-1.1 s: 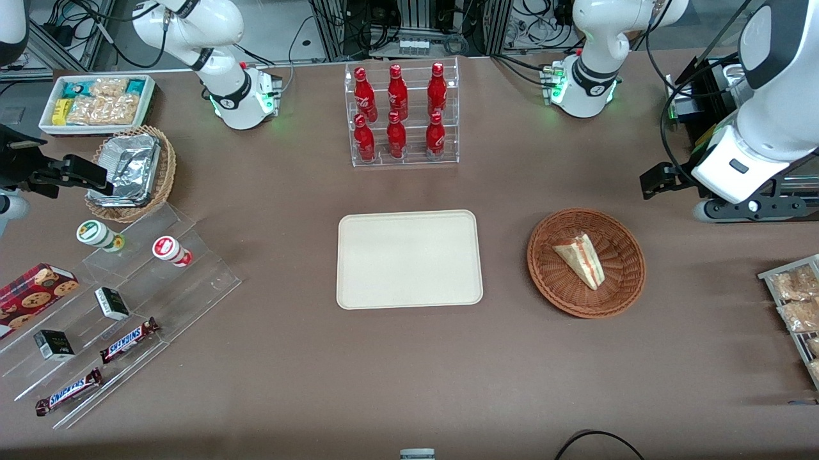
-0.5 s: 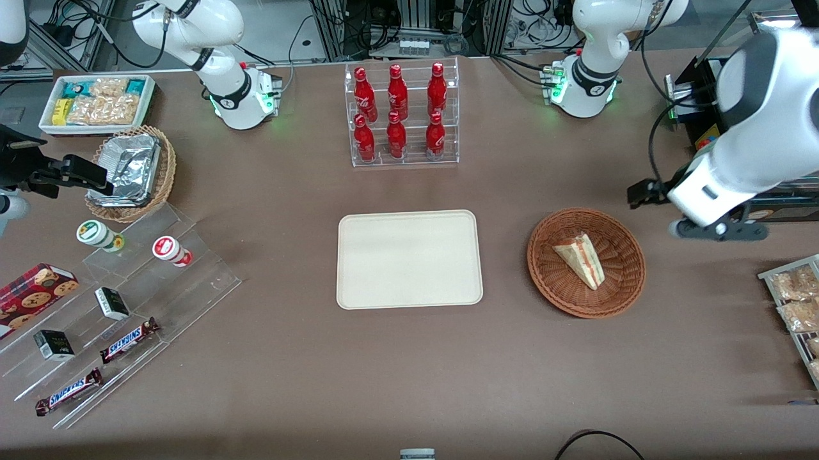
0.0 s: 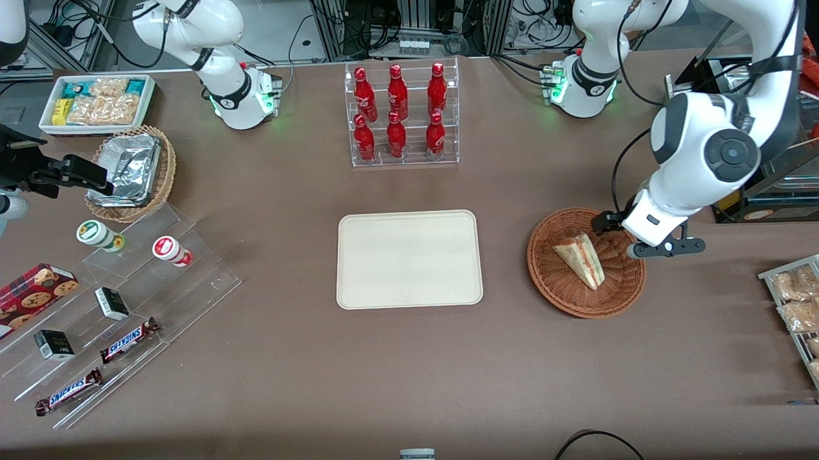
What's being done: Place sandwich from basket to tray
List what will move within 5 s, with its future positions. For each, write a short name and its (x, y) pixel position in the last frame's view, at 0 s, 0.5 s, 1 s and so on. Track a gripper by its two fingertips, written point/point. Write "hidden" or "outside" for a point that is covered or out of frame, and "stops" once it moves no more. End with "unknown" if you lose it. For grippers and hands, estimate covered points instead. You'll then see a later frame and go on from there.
triangular sandwich: (581, 259) (581, 259) (581, 259) (581, 259) (581, 259) (583, 261) (550, 261) (496, 259) (428, 258) (407, 255) (406, 253)
gripper: (599, 232)/(639, 228) (587, 246)/(618, 228) (568, 251)/(592, 227) (563, 251)/(586, 228) (565, 253)/(586, 233) (572, 248)/(579, 242) (562, 244)/(566, 241) (486, 235)/(491, 233) (426, 237)/(432, 236) (404, 236)/(409, 235) (403, 236)/(408, 235)

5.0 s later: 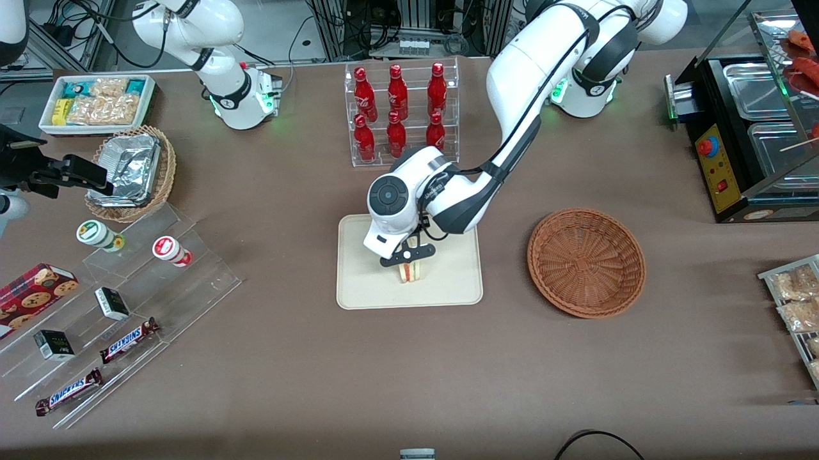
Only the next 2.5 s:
gripper: (403, 236)/(408, 235) (404, 236)/(408, 235) (390, 240)/(415, 234) (391, 238)/(429, 230) (457, 253)/(498, 246) (531, 243)/(575, 243)

